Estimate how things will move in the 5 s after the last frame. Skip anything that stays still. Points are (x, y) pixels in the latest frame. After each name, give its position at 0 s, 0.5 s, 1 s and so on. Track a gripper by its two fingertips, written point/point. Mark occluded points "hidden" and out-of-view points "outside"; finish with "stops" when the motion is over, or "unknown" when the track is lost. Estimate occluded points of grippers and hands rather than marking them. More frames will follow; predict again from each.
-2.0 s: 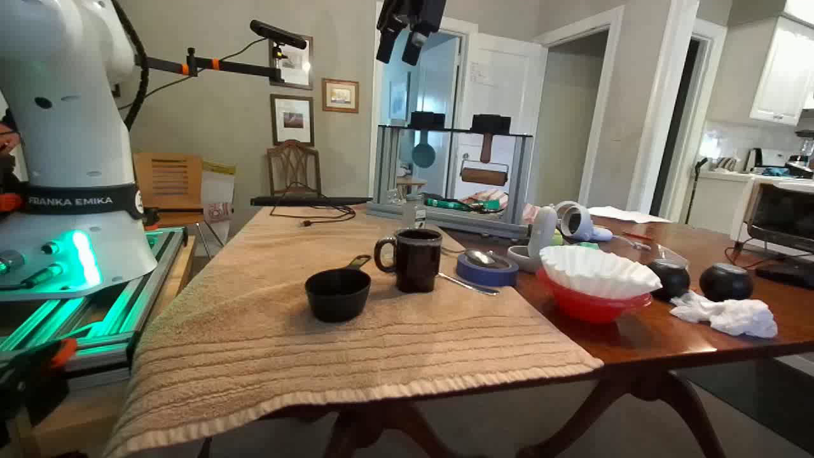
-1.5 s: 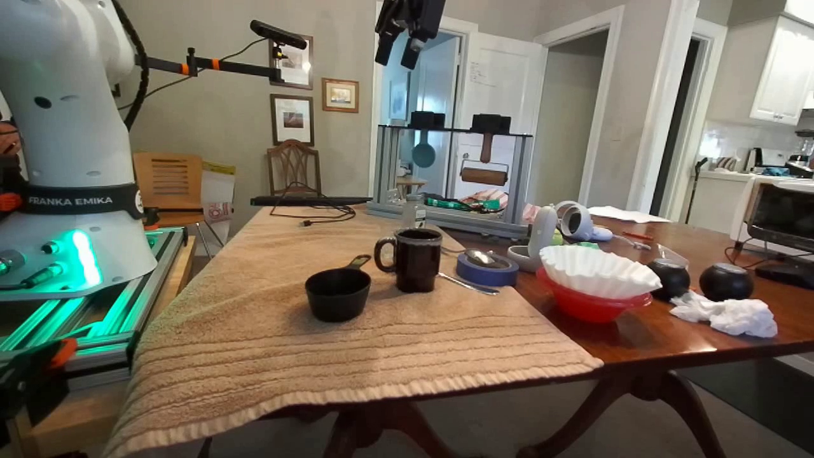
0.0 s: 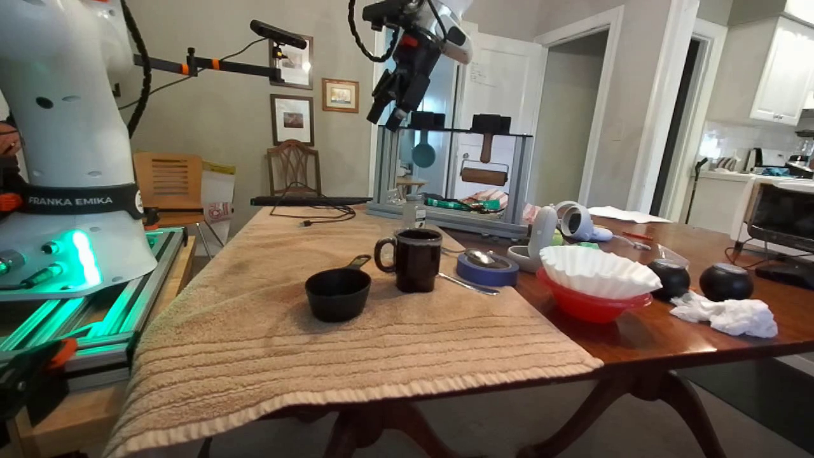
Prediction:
gripper: (389, 131)/(371, 124) (390, 178)/(369, 165) (432, 192)/(397, 183) (444, 202)/(404, 196) (447, 216)/(408, 208) (437, 236)/(398, 224) (431, 235)/(392, 224) (428, 236)/(391, 224) (440, 242)/(402, 231) (448, 249)/(411, 242) (446, 249)/(410, 243)

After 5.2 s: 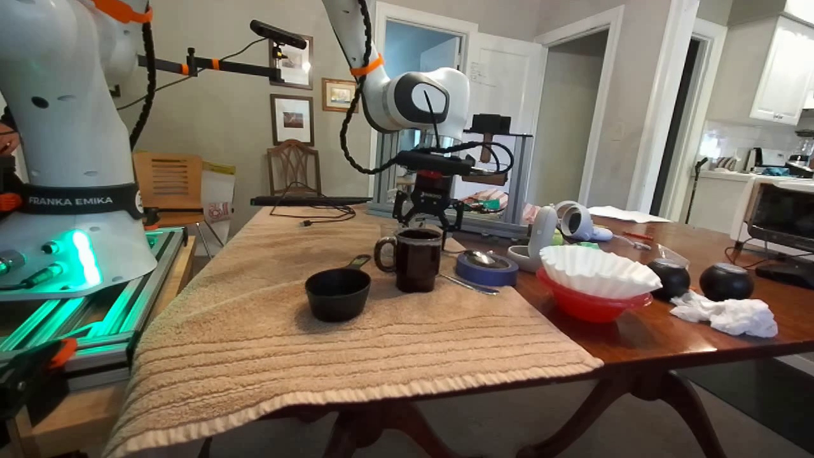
gripper: (441, 249)/(405, 242) (429, 243)/(397, 237) (424, 240)/(397, 234) (424, 244)/(392, 237) (429, 244)/(401, 239) (431, 252)/(404, 246) (425, 252)/(409, 249) (426, 253)/(408, 248) (440, 257)/(403, 249) (437, 256)/(408, 250) (441, 248)/(403, 241)

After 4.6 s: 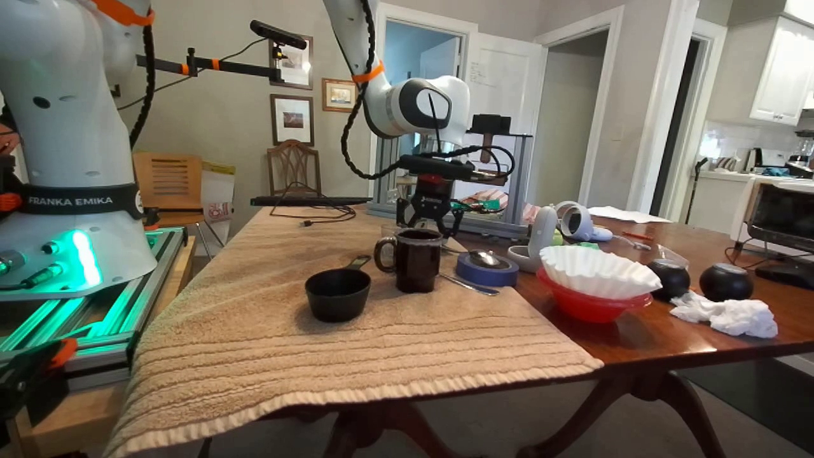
gripper: (437, 255)/(409, 249) (441, 247)/(403, 240) (429, 247)/(408, 243) (423, 248)/(411, 245) (420, 245)/(408, 241) (422, 226)/(410, 223) (410, 210)/(398, 207) (394, 209)/(382, 206) (392, 214)/(380, 210) (395, 217)/(383, 213) (399, 222)/(387, 218)

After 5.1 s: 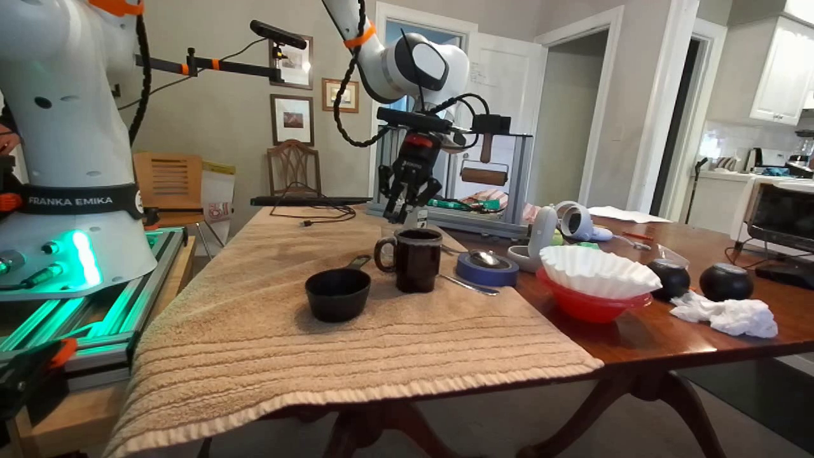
gripper: (400, 223)/(388, 219) (403, 226)/(390, 222) (416, 224)/(382, 214) (419, 214)/(387, 201) (419, 205)/(398, 189) (412, 205)/(406, 192) (423, 200)/(421, 189) (428, 195)/(425, 184) (458, 185)/(445, 175) (486, 145)/(460, 140) (494, 99)/(459, 103)

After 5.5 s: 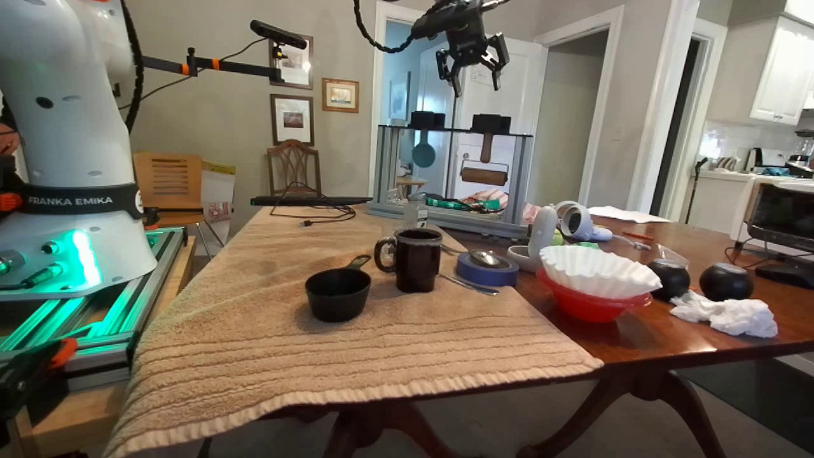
gripper: (496, 90)/(460, 97) (491, 74)/(456, 83) (495, 86)/(463, 94) (493, 99)/(460, 103) (496, 96)/(463, 98) (492, 91)/(459, 92) (499, 89)/(466, 93) (496, 99)/(464, 102) (504, 105)/(472, 109) (506, 110)/(473, 113) (506, 113)/(473, 115)

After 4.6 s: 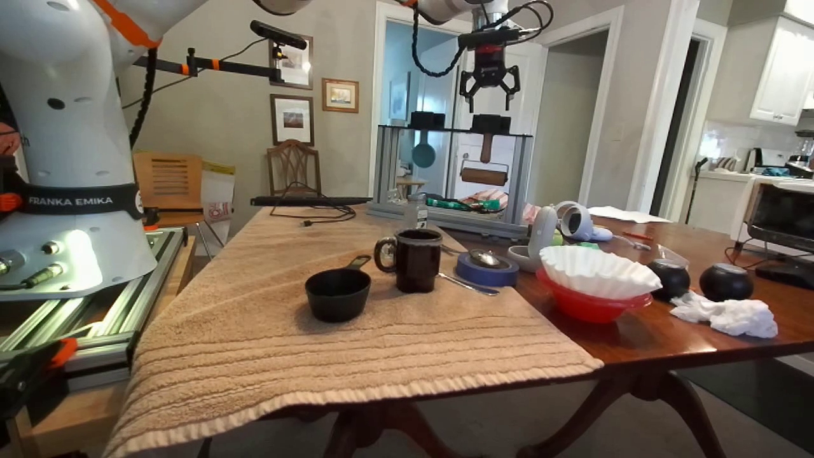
wooden roller with black mount: (486, 150) (486, 150) (486, 150) (486, 150) (486, 150) (485, 147) (483, 148) (480, 151) (485, 149) (500, 139) (513, 135)
gripper: (507, 110)/(474, 113) (506, 114)/(472, 116) (502, 118)/(469, 119) (501, 122)/(469, 122) (500, 121)/(480, 122) (500, 120)/(479, 121) (498, 118)/(477, 118) (497, 123)/(475, 121) (497, 123)/(475, 122) (512, 106)/(493, 110) (522, 101)/(507, 106)

